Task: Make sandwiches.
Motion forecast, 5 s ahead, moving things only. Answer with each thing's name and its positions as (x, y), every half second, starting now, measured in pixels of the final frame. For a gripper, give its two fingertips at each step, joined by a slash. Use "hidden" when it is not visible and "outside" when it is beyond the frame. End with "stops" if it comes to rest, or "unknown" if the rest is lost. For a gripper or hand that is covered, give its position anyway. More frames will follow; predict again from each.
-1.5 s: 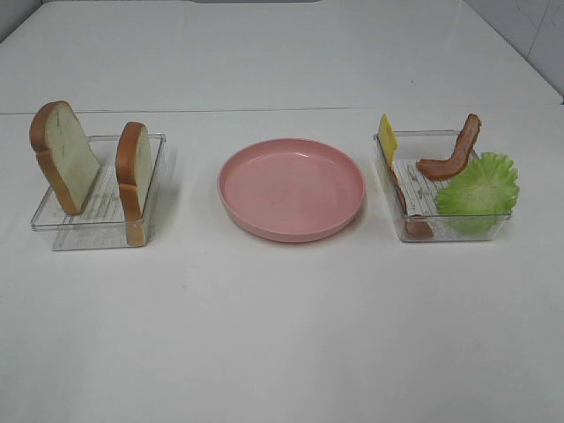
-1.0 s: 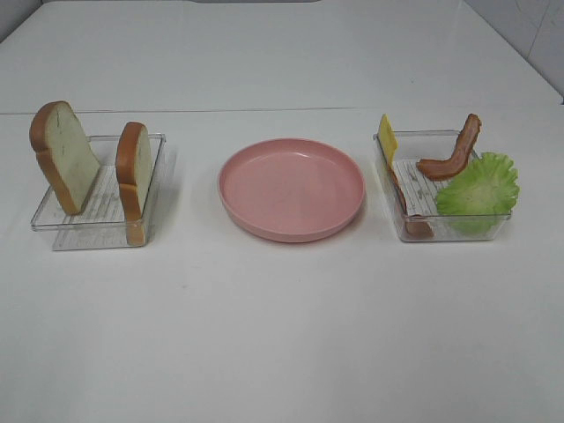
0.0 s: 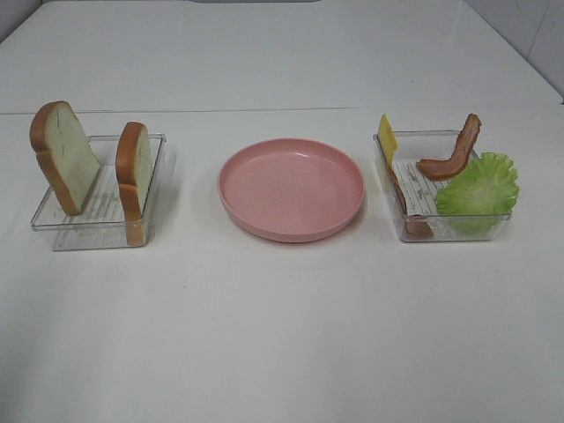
white bread slice: (134, 181) (134, 181) (134, 181) (133, 182) (131, 183) (134, 167) (155, 87) (247, 121) (301, 168) (304, 179) (293, 183)
left gripper: outside outside (55, 117)/(149, 123) (78, 139)/(145, 143) (100, 161)/(141, 163) (122, 161)/(142, 162) (141, 73)/(161, 73) (231, 112)/(250, 106) (285, 163)/(301, 153) (278, 173)/(311, 158) (229, 141)/(295, 126)

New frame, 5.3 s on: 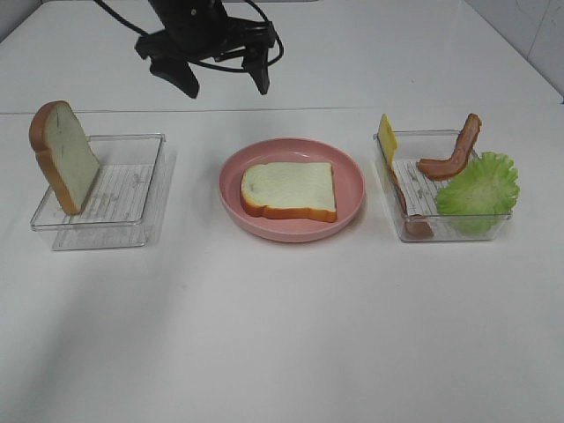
right gripper: outside outside outside outside outside outside outside outside outside (515, 123)/(562, 129) (466, 135)/(542, 142)

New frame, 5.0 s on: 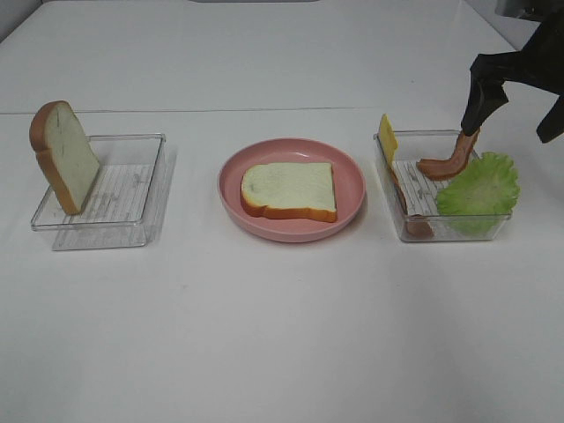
green lettuce leaf: (478, 192) (478, 192) (477, 193) (476, 193) (483, 184) (516, 134) (484, 101) (407, 78) (330, 56) (267, 111) (259, 152)
right gripper: (466, 135)/(542, 142) (464, 170)/(531, 181) (472, 172)/(517, 180) (480, 173)/(502, 179) (492, 163)/(497, 167) (522, 108)/(527, 111) (487, 71)/(491, 75) (409, 48)/(413, 52) (330, 24)/(334, 28) (266, 86)/(269, 91) (257, 129)/(260, 135)

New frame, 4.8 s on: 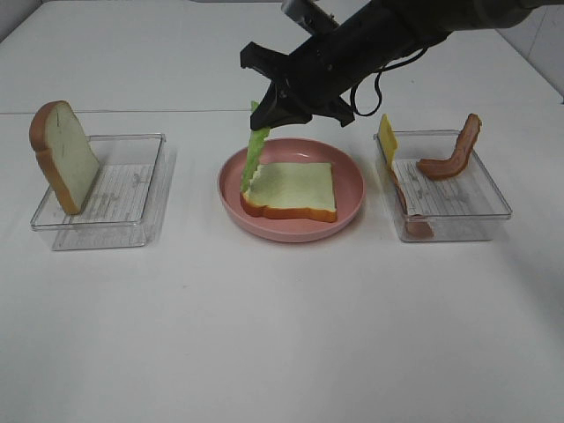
green lettuce leaf: (255, 148) (265, 159) (275, 169) (282, 176) (287, 180) stops
right gripper: (251, 124)/(254, 130) (267, 137)/(270, 142) (282, 149)/(286, 153) (292, 148)/(316, 151) (298, 138)/(356, 140) (315, 144)/(393, 144) (348, 173)/(424, 168) (362, 193)/(434, 186) (387, 191)/(419, 186) (397, 189)/(410, 188) (398, 189)/(405, 189)

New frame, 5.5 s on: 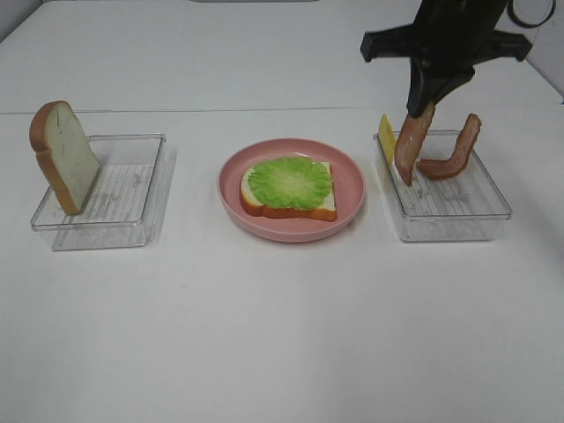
brown bacon strip: (414, 139) (279, 59) (238, 119) (254, 152) (239, 146) (263, 160) (279, 171) (284, 175) stops
right gripper: (412, 115)/(417, 117) (289, 28)/(293, 34) (241, 92)/(246, 98) (250, 131)/(256, 137) (240, 123)/(244, 129) (271, 149)/(276, 153) (296, 154)/(300, 159) (287, 157)/(320, 159) (295, 102)/(365, 108) (399, 45)/(476, 51) (442, 99)/(511, 108)

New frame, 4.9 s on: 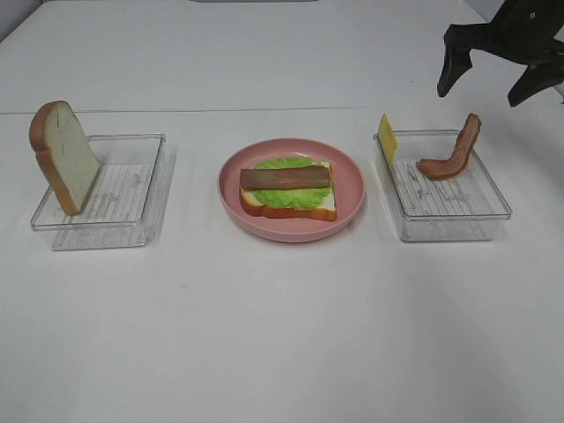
reddish-brown bacon strip: (455, 152) (455, 152) (455, 152) (455, 152) (455, 142) (457, 87) (458, 32) (399, 63) (326, 115) (252, 167) (273, 167)
right gripper: (441, 96)/(513, 106) (445, 111)/(501, 118) (448, 126)/(490, 130) (453, 135)/(482, 137) (458, 135)/(479, 137) outside outside outside outside (261, 141)/(266, 143) (289, 142)/(294, 143)

